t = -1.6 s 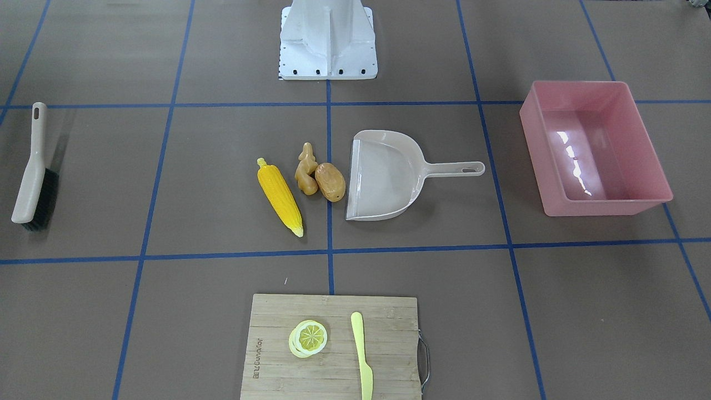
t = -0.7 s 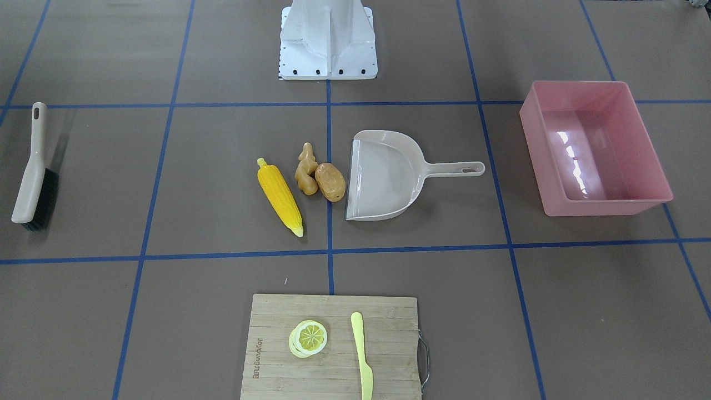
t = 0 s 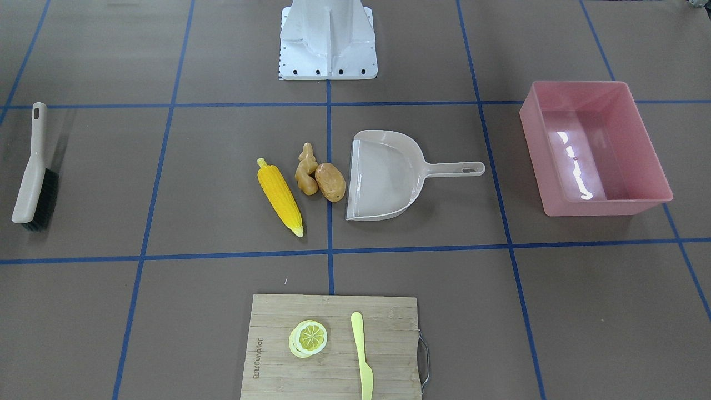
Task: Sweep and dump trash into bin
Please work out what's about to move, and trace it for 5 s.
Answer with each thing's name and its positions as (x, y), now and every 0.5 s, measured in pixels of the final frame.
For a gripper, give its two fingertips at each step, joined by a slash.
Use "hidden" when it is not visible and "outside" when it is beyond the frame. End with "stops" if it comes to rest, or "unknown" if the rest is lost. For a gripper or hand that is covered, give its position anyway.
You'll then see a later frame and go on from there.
robot's left gripper: outside (705, 156)/(661, 140) (610, 150)/(573, 122) (523, 150)/(499, 115) (482, 149)/(465, 114) (465, 148)/(453, 113) (461, 163)/(452, 129) (457, 178)/(448, 144) (454, 190)/(447, 157) (449, 194)/(443, 163) (445, 192)/(439, 162)
robot's right gripper: outside outside outside (16, 132)/outside (30, 125)/outside (38, 130)/outside (50, 137)/(8, 139) (64, 133)/(24, 135) (70, 128)/(32, 130) (65, 128)/(35, 129) (53, 126)/(41, 127)

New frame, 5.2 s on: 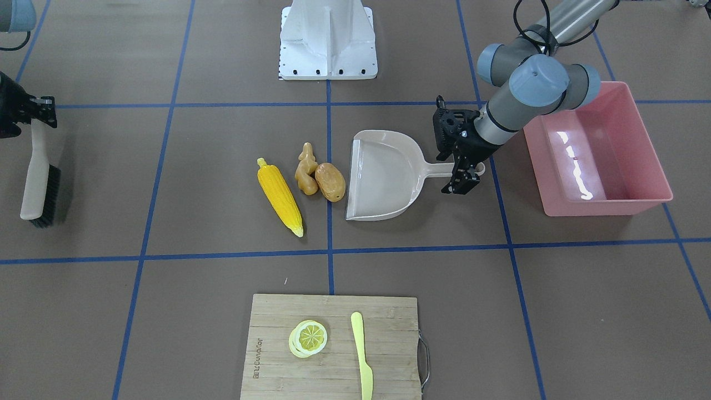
white brush with black bristles: (39, 173) (46, 181) (108, 187) (174, 194) (213, 168) (229, 164) (244, 160) (260, 157) (276, 152) (293, 149) (315, 149)
yellow corn cob: (280, 198) (280, 198) (280, 198) (280, 198) (280, 198) (280, 198) (281, 198) (288, 195) (299, 189) (313, 185) (335, 186)
tan ginger root: (306, 169) (306, 169) (306, 169) (306, 169) (306, 169) (306, 169) (306, 169) (312, 167) (323, 164) (336, 163) (359, 158)
brown potato: (330, 182) (330, 182) (330, 182) (330, 182) (330, 182) (330, 182) (330, 182) (334, 182) (341, 181) (354, 179) (369, 181)
robot's left gripper: (443, 193)/(438, 163) (447, 192)/(442, 163) (445, 190)/(441, 160) (445, 188)/(441, 162) (447, 189)/(443, 160) (448, 190)/(443, 159) (450, 190)/(445, 157) (450, 190)/(445, 158) (450, 189)/(445, 157) (455, 187)/(450, 155) (457, 186)/(452, 155)
robot's right gripper: (56, 124)/(44, 126) (64, 127)/(52, 129) (126, 151)/(113, 154) (188, 146)/(175, 148) (227, 114)/(215, 115) (231, 108)/(221, 109) (248, 111)/(238, 112) (264, 115)/(254, 116) (280, 110)/(270, 111) (295, 105)/(285, 106) (316, 106)/(306, 108)

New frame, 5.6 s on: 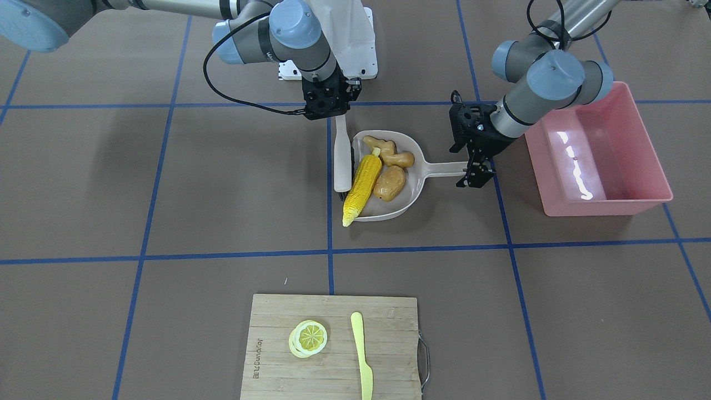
white brush with black bristles: (342, 149) (353, 146) (356, 144) (351, 143) (344, 143) (336, 142) (324, 139) (311, 136) (256, 142) (187, 152) (119, 161)
white dustpan: (396, 174) (398, 174) (399, 174) (399, 174) (398, 174) (398, 174) (395, 167) (393, 160) (456, 147) (539, 132) (621, 117)
yellow corn cob: (362, 187) (371, 187) (374, 188) (372, 188) (368, 188) (365, 189) (362, 181) (359, 173) (433, 164) (529, 154) (626, 144)
tan ginger root: (389, 152) (390, 152) (390, 152) (389, 152) (388, 152) (387, 151) (384, 144) (382, 136) (440, 124) (517, 111) (594, 98)
brown potato: (389, 183) (395, 184) (398, 184) (398, 184) (398, 184) (398, 183) (395, 177) (393, 169) (461, 155) (552, 139) (642, 123)
robot's left gripper: (457, 186)/(450, 154) (456, 186)/(450, 155) (456, 187)/(450, 156) (453, 182)/(449, 165) (452, 179)/(450, 168) (451, 179)/(449, 167) (448, 176)/(446, 165) (445, 170)/(443, 158) (467, 154)/(464, 142) (564, 119)/(556, 107) (660, 86)/(647, 76)
robot's right gripper: (348, 108)/(338, 110) (363, 104)/(353, 106) (366, 102)/(357, 104) (360, 102)/(351, 103) (353, 102)/(343, 103) (347, 100)/(337, 101) (335, 97)/(325, 98) (319, 94)/(309, 94) (274, 87)/(263, 88) (215, 93)/(203, 93) (148, 107)/(135, 107)

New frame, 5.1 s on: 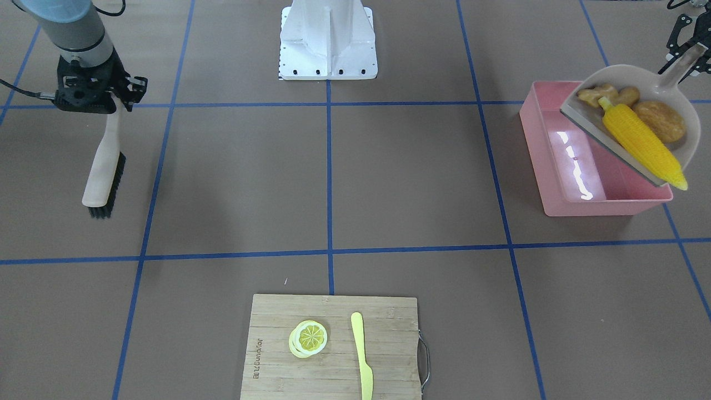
white brush with black bristles: (107, 162) (76, 163) (49, 164) (47, 162) (40, 157) (49, 152) (57, 149) (61, 148) (64, 148) (67, 147) (71, 146)
white dustpan: (637, 114) (650, 106) (662, 96) (662, 89) (664, 87) (622, 89) (562, 103) (474, 133) (403, 157) (390, 160) (378, 162)
yellow corn cob: (643, 142) (653, 134) (661, 126) (630, 144) (585, 181) stops
tan ginger root: (608, 96) (623, 87) (635, 78) (608, 103) (566, 149) stops
brown potato: (659, 120) (672, 109) (682, 101) (647, 122) (600, 153) stops
robot's left gripper: (668, 83)/(654, 74) (701, 70)/(686, 63) (706, 44)/(692, 36) outside/(708, 22) outside outside/(701, 34) (624, 84)/(617, 71) (503, 152)/(502, 139) (460, 174)/(460, 162) (433, 173)/(433, 162) (429, 173)/(429, 162)
robot's right gripper: (133, 109)/(120, 108) (84, 111)/(71, 110) (77, 114)/(65, 113) (69, 112)/(58, 112) (61, 107)/(49, 108) (68, 102)/(57, 103) (75, 99)/(63, 99) (78, 100)/(67, 101) (79, 100)/(68, 101) (86, 99)/(61, 101) (92, 99)/(53, 101)

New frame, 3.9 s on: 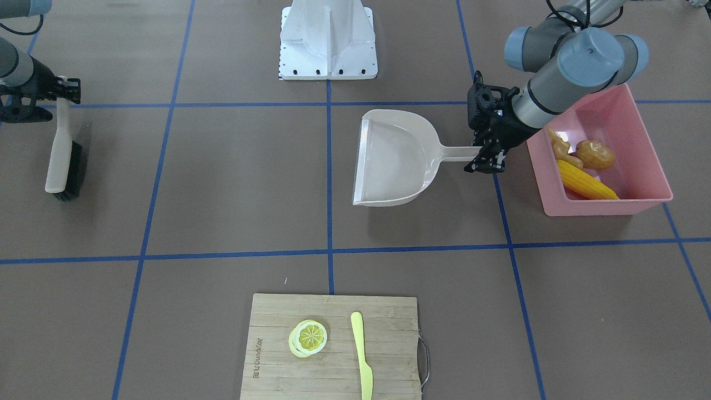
white dustpan: (405, 157) (393, 159) (381, 161) (375, 164) stops
robot's left gripper: (466, 172)/(465, 159) (436, 173)/(436, 162) (430, 173)/(429, 162) (430, 175)/(429, 160) (431, 177)/(429, 150) (464, 165)/(458, 133) (585, 158)/(560, 127) (696, 114)/(656, 98) outside/(703, 89) outside outside
robot's right gripper: (79, 100)/(68, 101) (85, 100)/(61, 101) (91, 98)/(53, 100) (77, 113)/(37, 115) (19, 134)/outside outside outside outside outside outside outside

